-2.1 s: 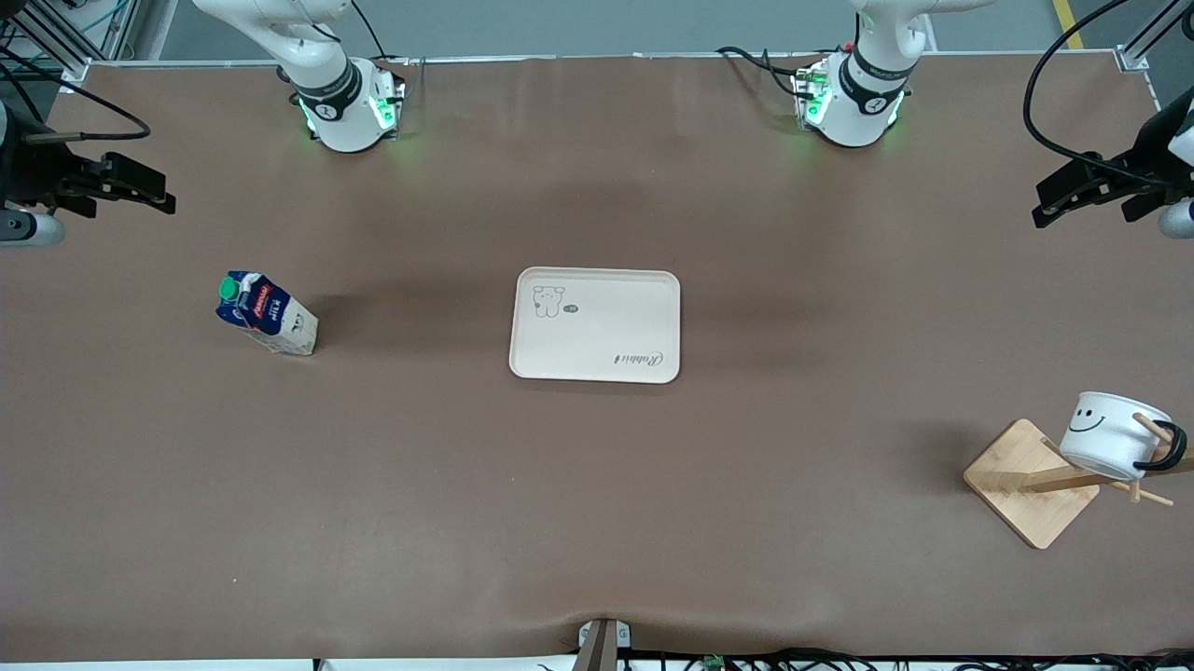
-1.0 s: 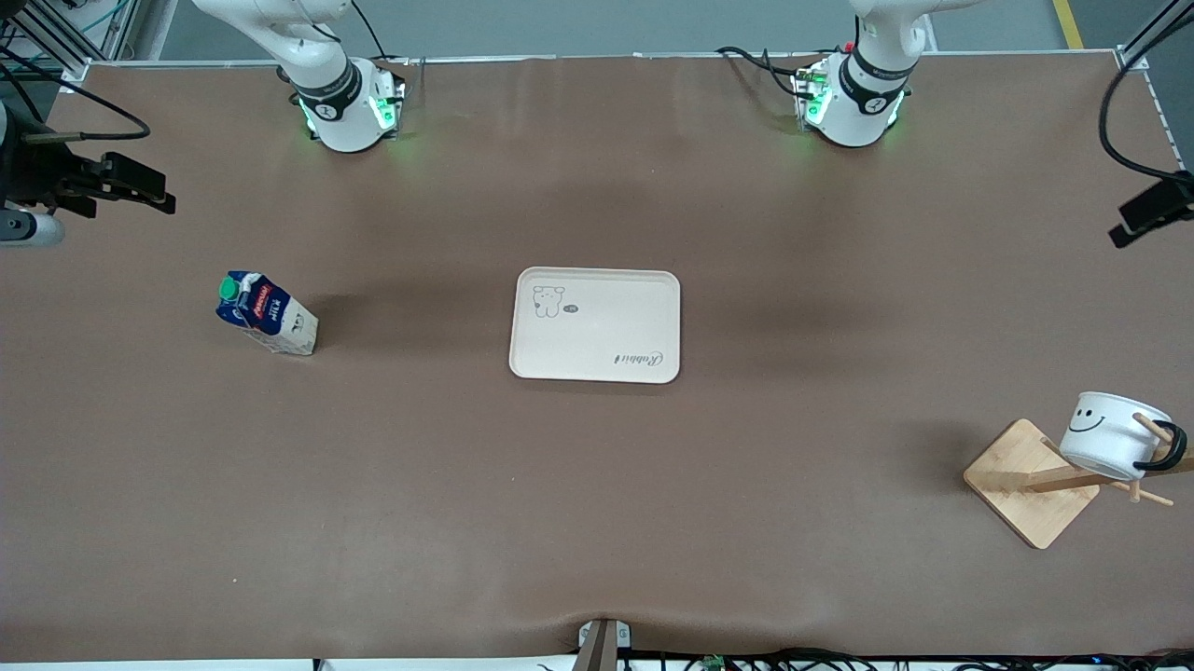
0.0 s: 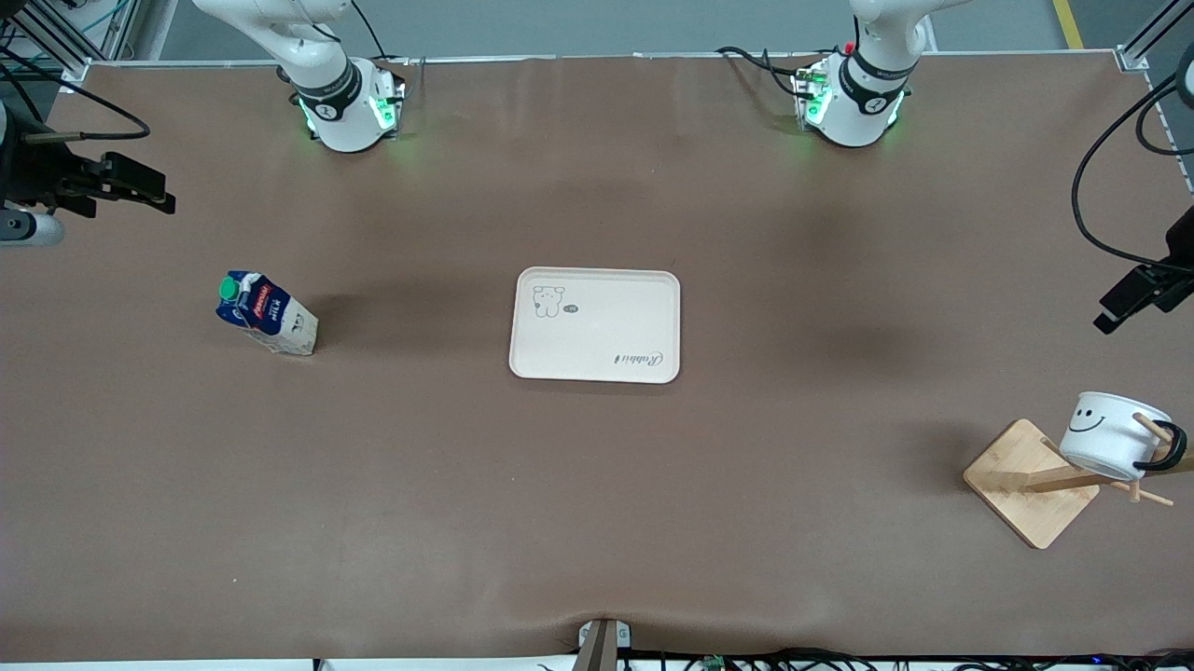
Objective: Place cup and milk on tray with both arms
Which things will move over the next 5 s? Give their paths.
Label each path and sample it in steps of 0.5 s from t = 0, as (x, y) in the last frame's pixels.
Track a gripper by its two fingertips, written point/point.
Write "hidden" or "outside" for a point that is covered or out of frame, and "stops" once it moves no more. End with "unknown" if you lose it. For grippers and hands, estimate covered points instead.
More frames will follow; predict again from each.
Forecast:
white smiley mug: (1119, 434) (1119, 434) (1119, 434) (1119, 434) (1119, 435) (1118, 433) (1119, 426) (1089, 403) (1024, 378) (938, 352) (824, 328)
robot's left gripper: (1104, 329)/(1157, 309) (1103, 367)/(1152, 347) (1099, 402)/(1145, 384) (1088, 423)/(1126, 407) (1088, 429)/(1118, 416) (1092, 430)/(1100, 427) (1092, 430)/(1095, 429) (1063, 402)/(1066, 401) (1012, 379)/(1015, 379) (914, 358)/(917, 357) (797, 336)/(800, 335)

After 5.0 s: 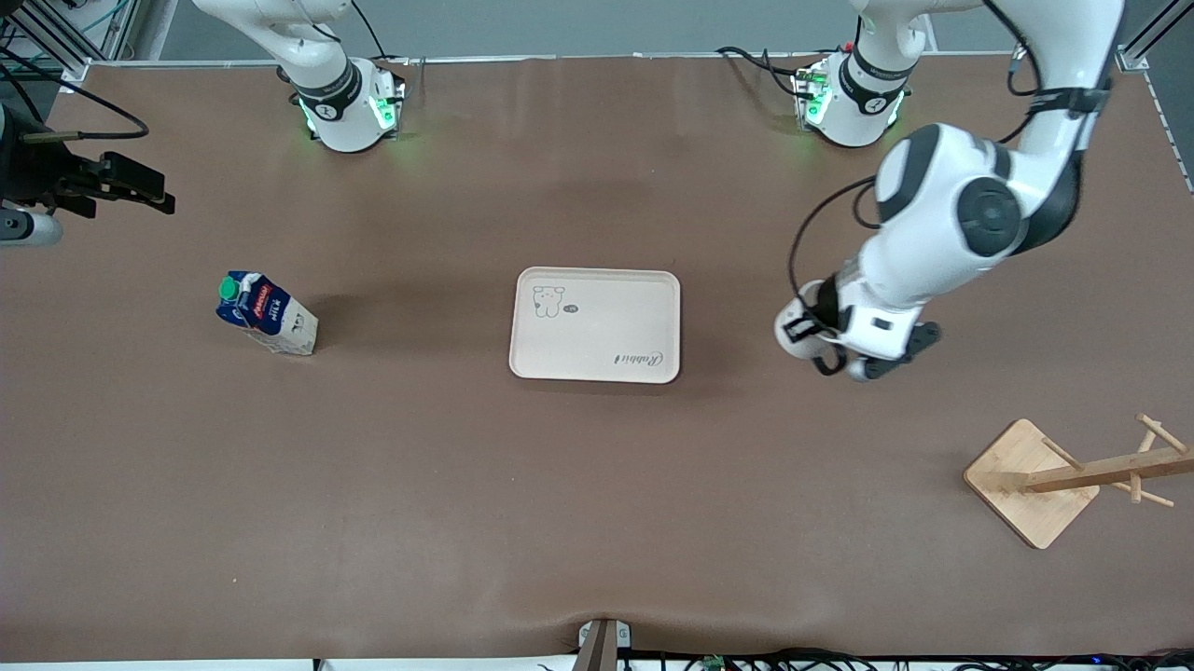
white smiley mug: (815, 326) (726, 308) hidden hidden hidden hidden hidden hidden (651, 293) stops
robot's left gripper: (789, 335)/(792, 333) (700, 315)/(702, 313) (648, 307)/(650, 305) (633, 298)/(635, 296) (628, 300)/(630, 298) (630, 306)/(633, 304) (621, 317)/(635, 303) (618, 334)/(653, 297) (702, 335)/(746, 294) (823, 326)/(881, 290) (937, 320)/(1009, 293)
robot's right gripper: (97, 210)/(170, 206) (111, 221)/(181, 217) (118, 228)/(187, 224) (118, 229)/(187, 225) (117, 229)/(187, 225) (121, 232)/(190, 228) (145, 248)/(210, 245) (156, 256)/(218, 254) (156, 302)/(214, 304) (172, 319)/(224, 323) (184, 299)/(235, 302)

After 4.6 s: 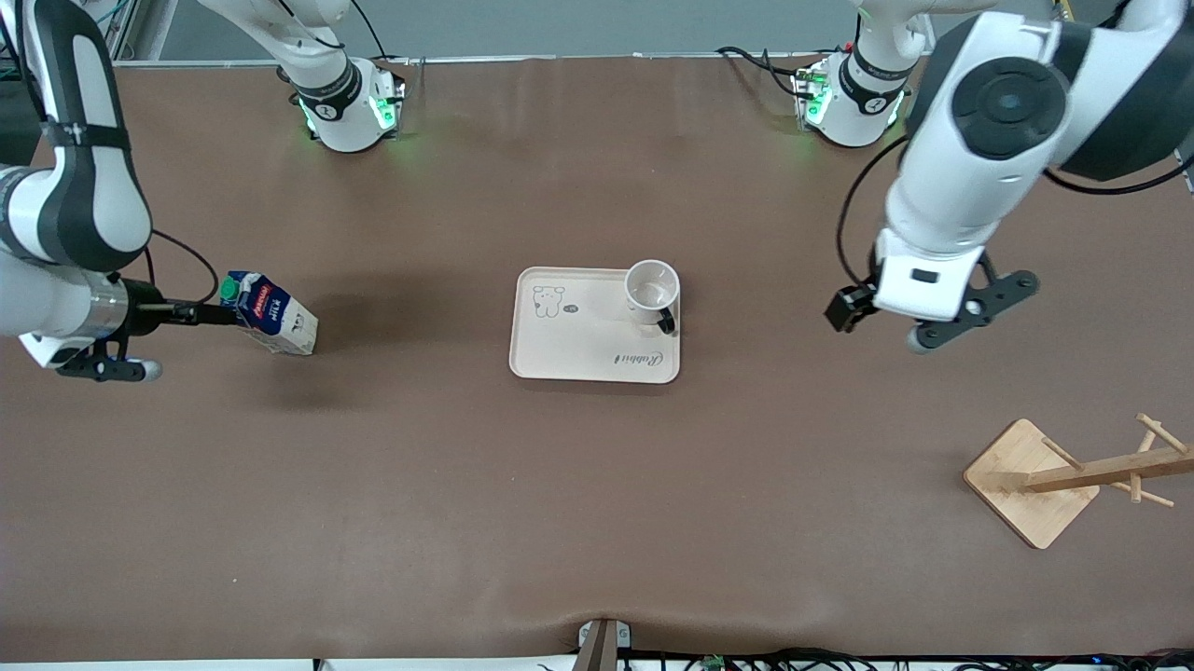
blue and white milk carton: (269, 313) (269, 313) (269, 313) (269, 313) (274, 308) (295, 307) (370, 321) (476, 314) (528, 304) (543, 305) (552, 303)
robot's left gripper: (844, 325)/(904, 291) (962, 314)/(1036, 289) (1026, 288)/(1107, 268) (1079, 257)/(1163, 246) (1069, 233)/(1150, 226) (1032, 221)/(1113, 217) (1020, 224)/(1100, 220) stops
robot's right gripper: (178, 315)/(230, 318) (185, 299)/(237, 302) (197, 294)/(247, 297) (203, 299)/(253, 302) (224, 290)/(249, 291) (238, 292)/(263, 292) (326, 299)/(355, 299) (443, 288)/(471, 288) (504, 269)/(532, 271) (520, 275)/(547, 276) (520, 273)/(560, 275)

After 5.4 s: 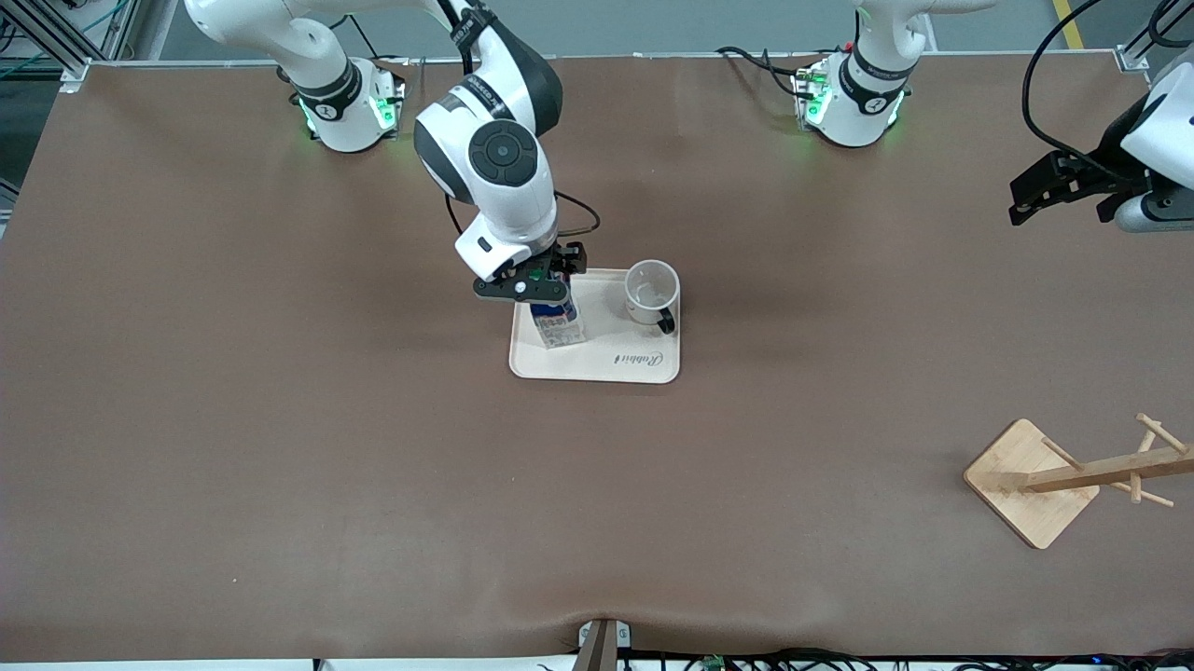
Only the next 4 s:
robot's right gripper: (511, 272)/(565, 275) (508, 263)/(566, 267) (487, 192)/(551, 199) (417, 229)/(487, 231) (246, 252)/(325, 247) (165, 254)/(241, 255) (133, 247)/(207, 242) (115, 247)/(189, 233) (101, 252)/(176, 234)

